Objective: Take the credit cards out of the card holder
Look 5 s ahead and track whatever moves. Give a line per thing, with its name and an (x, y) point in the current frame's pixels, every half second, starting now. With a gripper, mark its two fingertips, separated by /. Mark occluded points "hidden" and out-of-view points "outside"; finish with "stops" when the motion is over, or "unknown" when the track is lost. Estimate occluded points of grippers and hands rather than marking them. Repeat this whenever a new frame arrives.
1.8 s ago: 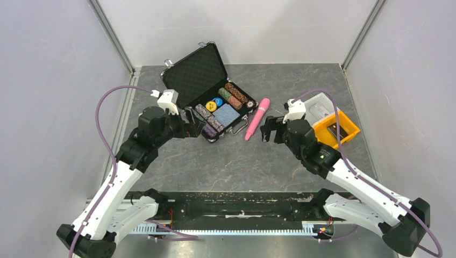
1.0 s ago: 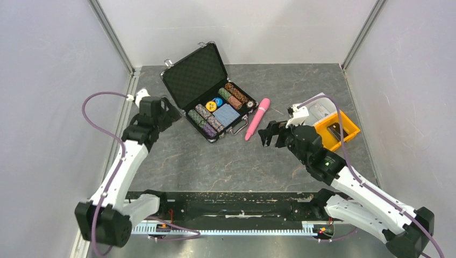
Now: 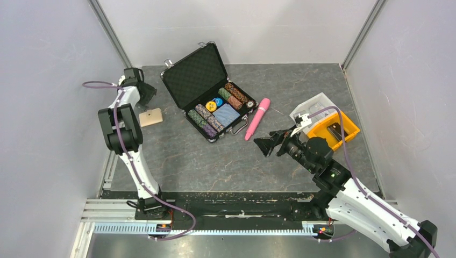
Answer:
beige card holder: (150, 118) (154, 129) (160, 140) (164, 145) (164, 144) (166, 142) (167, 139) (170, 142) (184, 151) (210, 164) (229, 170)
robot's left gripper: (148, 106)/(154, 95) (150, 114)/(156, 106) (157, 135)/(163, 128) (171, 143)/(179, 135) (150, 144)/(159, 131) (152, 154)/(157, 143) (159, 148)/(159, 146) (162, 147)/(162, 147) (169, 153)/(169, 153) (197, 162)/(197, 162) (226, 165)/(227, 165)
robot's right gripper: (254, 139)/(269, 132) (255, 140)/(269, 135) (258, 142)/(272, 136) (258, 144)/(273, 138) (258, 145)/(273, 141) (259, 144)/(274, 140) (260, 144)/(275, 140) (258, 145)/(273, 141) (259, 141)/(276, 137) (260, 141)/(277, 136) (257, 147)/(273, 141)

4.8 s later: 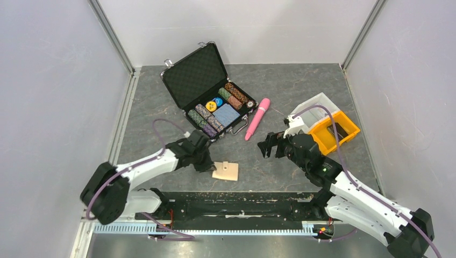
beige card holder: (225, 171) (232, 170) (239, 168) (240, 167) (240, 167) (240, 166) (239, 163) (239, 164) (240, 166) (239, 167) (237, 168)
robot's left gripper: (215, 168)/(215, 168) (224, 157)/(233, 155) (227, 172)/(231, 170) (229, 170)/(233, 169) (226, 171)/(230, 170) (225, 172)/(229, 170) (226, 172)/(229, 170) (229, 166)/(232, 165) (227, 171)/(232, 168) stops
robot's right gripper: (259, 143)/(276, 138) (254, 153)/(263, 148) (244, 164)/(248, 161) (238, 162)/(242, 158) (238, 166)/(242, 162) (241, 162)/(242, 162) (242, 161)/(242, 161) (241, 161)/(241, 161) (243, 163)/(243, 163) (240, 164)/(240, 164) (244, 164)/(244, 164)

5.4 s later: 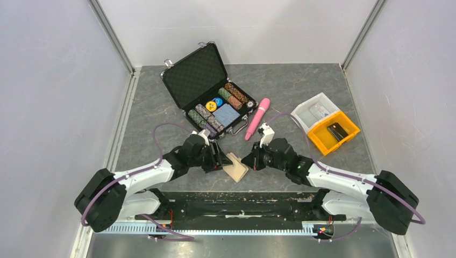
robot's left gripper: (223, 167)/(232, 163) (221, 166)/(232, 161) (223, 165)/(230, 162) (223, 167)/(223, 167) (216, 165)/(221, 164) (218, 165)/(223, 164) (218, 162)/(223, 161) (224, 158)/(227, 157) (225, 165)/(226, 165) stops
robot's right gripper: (242, 160)/(242, 160) (241, 161)/(241, 161) (241, 159)/(241, 159) (251, 160)/(253, 159) (246, 154)/(251, 152) (241, 169)/(245, 167) (235, 174)/(237, 174) (233, 176)/(233, 176) (236, 168)/(238, 167) (242, 164)/(247, 161) (241, 165)/(247, 163)

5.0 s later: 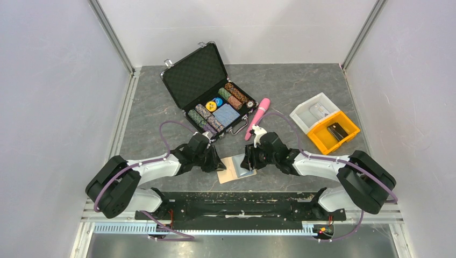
robot's left gripper: (223, 168)/(225, 168) (224, 168)/(226, 168) (224, 168)/(226, 168) (224, 168)/(226, 167) (224, 168)/(226, 167) (224, 168)/(226, 167) (224, 168)/(226, 167) (223, 169)/(227, 168) (219, 165)/(224, 163) (216, 159)/(221, 157) (225, 161)/(227, 160)
robot's right gripper: (241, 165)/(248, 163) (237, 167)/(242, 165) (232, 172)/(236, 170) (238, 165)/(247, 161) (241, 166)/(250, 163) (241, 167)/(248, 164) (237, 167)/(244, 164) (232, 167)/(238, 164) (230, 167)/(235, 164) (227, 173)/(231, 170) (227, 174)/(231, 172)

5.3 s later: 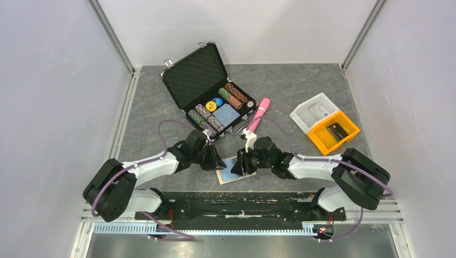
robot's right gripper: (232, 170)/(236, 168) (241, 163)/(247, 161) (243, 164)/(249, 162) (242, 165)/(248, 163) (239, 166)/(244, 164) (241, 165)/(247, 163) (242, 164)/(248, 162) (242, 164)/(248, 162) (242, 165)/(248, 162) (238, 166)/(244, 164) (241, 164)/(247, 162)

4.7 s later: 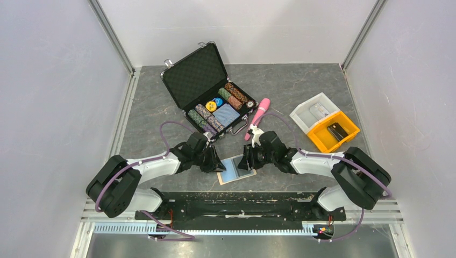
robot's left gripper: (222, 170)/(225, 169) (222, 169)/(225, 169) (223, 169)/(225, 168) (223, 169)/(225, 168) (223, 169)/(225, 168) (222, 169)/(225, 168) (219, 158)/(223, 156) (220, 159)/(223, 158) (222, 169)/(222, 168) stops
robot's right gripper: (238, 166)/(244, 164) (242, 163)/(248, 161) (242, 164)/(247, 162) (240, 165)/(245, 163) (240, 164)/(244, 162) (237, 165)/(240, 163) (228, 170)/(232, 167) (231, 167)/(235, 165) (234, 163)/(237, 162) (234, 167)/(236, 166) (233, 169)/(235, 169)

